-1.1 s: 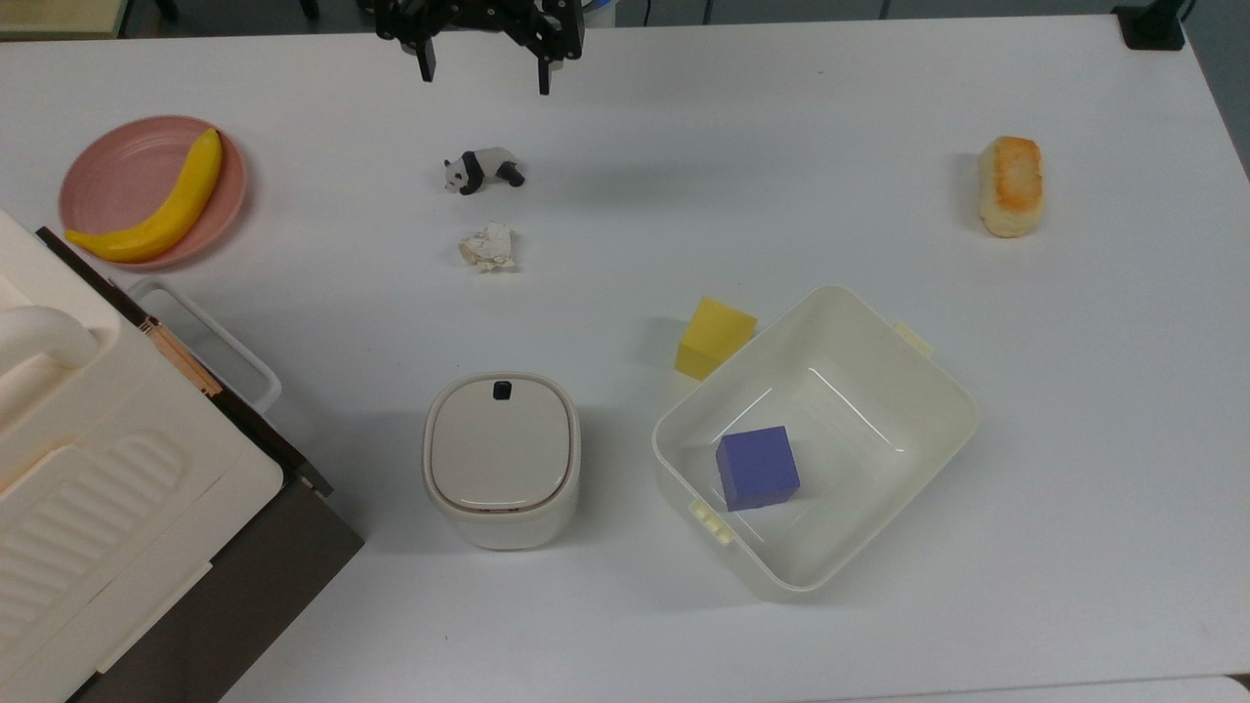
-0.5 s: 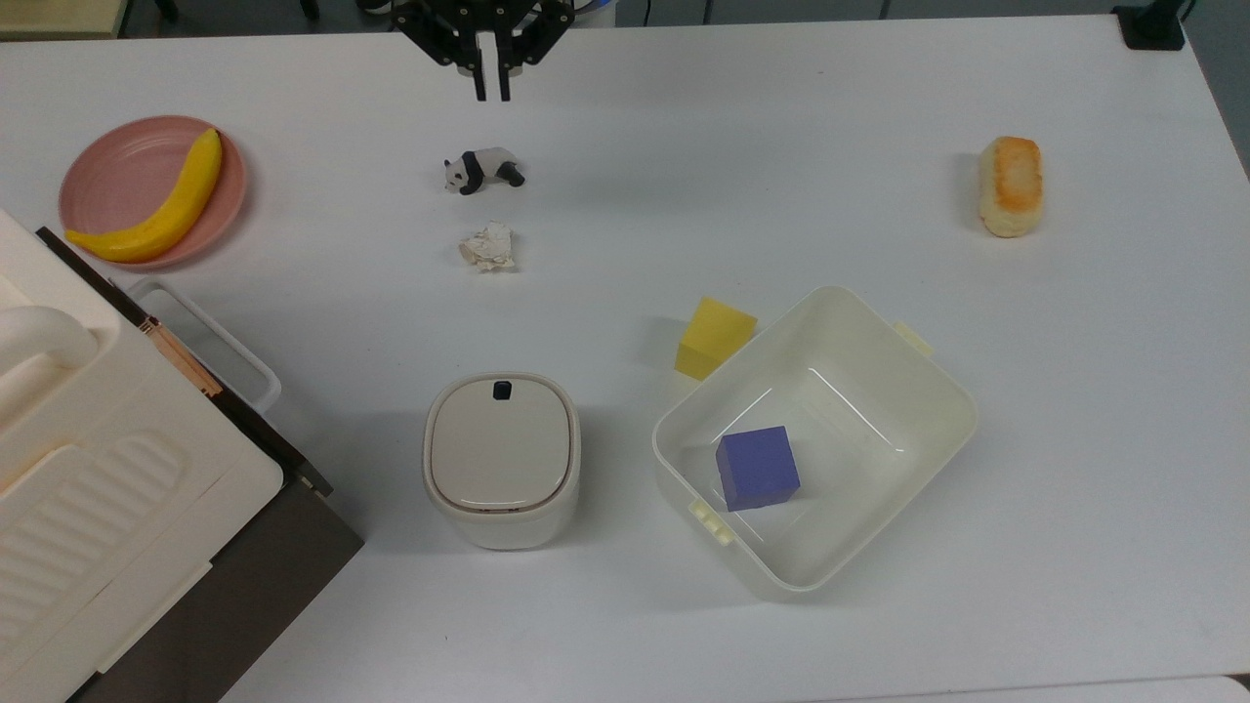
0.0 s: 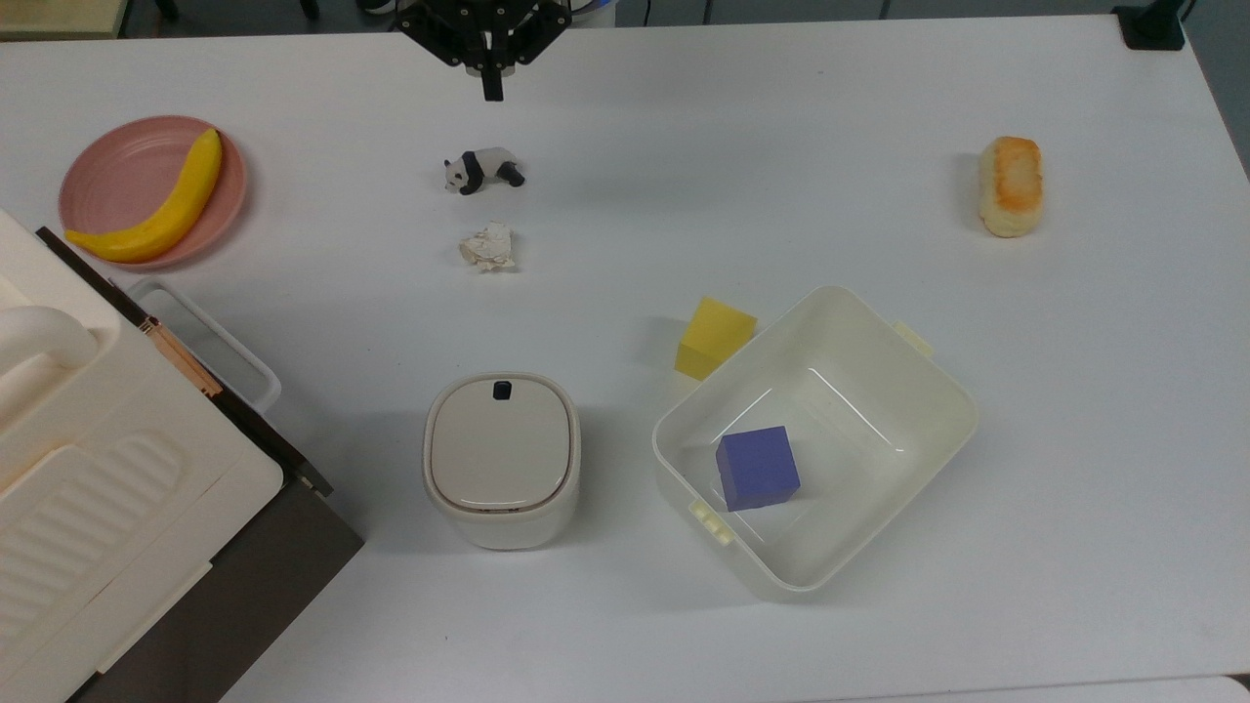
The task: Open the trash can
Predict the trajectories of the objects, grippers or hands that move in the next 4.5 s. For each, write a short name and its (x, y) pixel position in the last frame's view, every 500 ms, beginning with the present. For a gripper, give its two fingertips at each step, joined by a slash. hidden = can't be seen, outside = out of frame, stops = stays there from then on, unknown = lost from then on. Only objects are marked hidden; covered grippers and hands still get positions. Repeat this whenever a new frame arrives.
gripper: (495, 101)/(496, 101) (496, 114)/(497, 114) (498, 262)/(499, 262) (506, 384)/(507, 384) (511, 418)/(512, 418) (493, 316)/(494, 316) (481, 173)/(482, 173) (461, 108)/(486, 107) (398, 92)/(506, 94) (399, 89)/(509, 91)

